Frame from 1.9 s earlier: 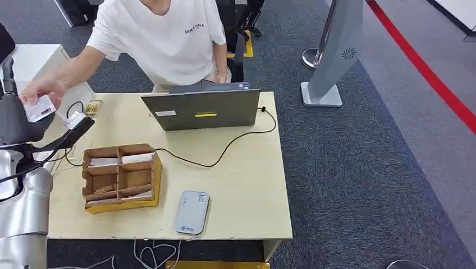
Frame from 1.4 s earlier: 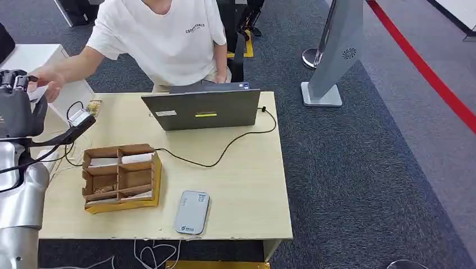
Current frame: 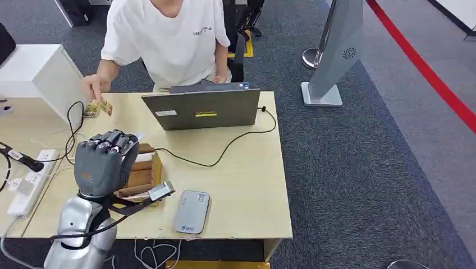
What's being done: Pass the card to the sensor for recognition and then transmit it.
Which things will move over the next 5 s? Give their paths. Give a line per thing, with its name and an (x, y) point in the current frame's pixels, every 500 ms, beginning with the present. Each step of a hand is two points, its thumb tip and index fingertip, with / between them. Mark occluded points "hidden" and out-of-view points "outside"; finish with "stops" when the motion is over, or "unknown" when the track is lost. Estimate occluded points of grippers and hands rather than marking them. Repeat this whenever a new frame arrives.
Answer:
white card: (131, 140) hidden hidden hidden hidden hidden hidden hidden hidden hidden (119, 89)
gold card: (105, 106) (99, 107) (94, 107) (94, 105) (97, 90) (133, 109) (106, 123) hidden hidden hidden hidden
robot hand: (135, 144)/(134, 139) (156, 165)/(158, 159) (177, 186)/(182, 178) (187, 197)/(193, 189) (187, 201)/(193, 192) (187, 205)/(193, 198) (181, 192)/(186, 185) (158, 146)/(161, 137) (147, 139)/(151, 117) (137, 132)/(141, 97) (140, 145)/(144, 104)
human hand on the left: (99, 100)/(93, 100) (97, 100)/(90, 103) (96, 100)/(88, 106) (102, 97)/(94, 101) (97, 82)/(92, 85) (128, 105)/(125, 110) (100, 132)/(95, 137) (108, 184)/(101, 191) (105, 142)/(101, 150) (103, 101)/(102, 109) (119, 86)/(119, 94)

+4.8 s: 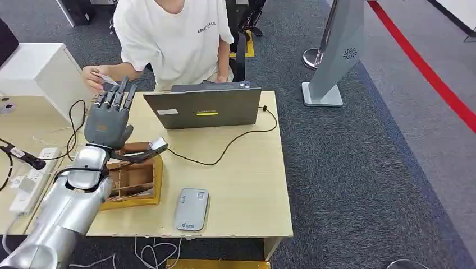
white card: (107, 80) (138, 104) (145, 109) stops
black smartphone: (207, 83) (206, 83) (198, 80) (189, 77) (182, 76) (178, 74) (177, 74) (175, 75) (168, 76) (161, 78) (159, 79)
robot hand: (131, 127)/(135, 85) (148, 180)/(151, 137) (146, 201)/(150, 159) (140, 209)/(143, 168) (130, 206)/(131, 163) (127, 204)/(129, 163) (130, 204)/(132, 167) (132, 203)/(134, 171) (131, 198)/(133, 177) (130, 193)/(132, 182) (113, 153)/(114, 143)
human hand on the left: (101, 76)/(102, 84) (141, 100)/(136, 107) (161, 95)/(154, 101) (173, 85)/(164, 91) (167, 82)/(157, 90) (165, 85)/(151, 91) (163, 83)/(149, 91) (161, 81)/(149, 89) (160, 76)/(152, 85) (159, 71)/(155, 81) (157, 72)/(151, 80)
human hand on the right: (216, 80)/(218, 85) (213, 80)/(216, 85) (206, 76)/(206, 83) (197, 72)/(195, 81) (189, 71)/(187, 80) (186, 71)/(183, 79) (186, 72)/(183, 79) (184, 72)/(181, 80) (173, 74)/(172, 81) (163, 75)/(162, 82) (136, 83)/(138, 97)

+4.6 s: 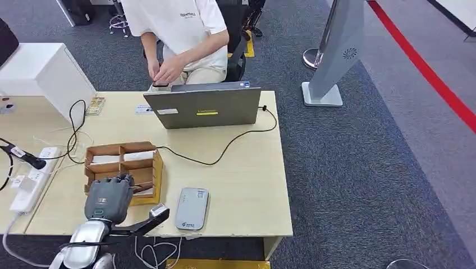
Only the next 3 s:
gold card: hidden hidden (94, 102) (97, 102) (107, 98) (127, 105) (125, 105)
robot hand: (129, 188)/(131, 178) (109, 145)/(109, 135) (93, 110)/(92, 100) (97, 112)/(95, 98) (109, 126)/(104, 90) (109, 134)/(100, 87) outside
human hand on the right: (155, 77)/(155, 84) (131, 84)/(134, 100) (109, 91)/(113, 111) (102, 98)/(101, 104) (109, 94)/(108, 99) (136, 96)/(139, 100) (142, 93)/(146, 98)

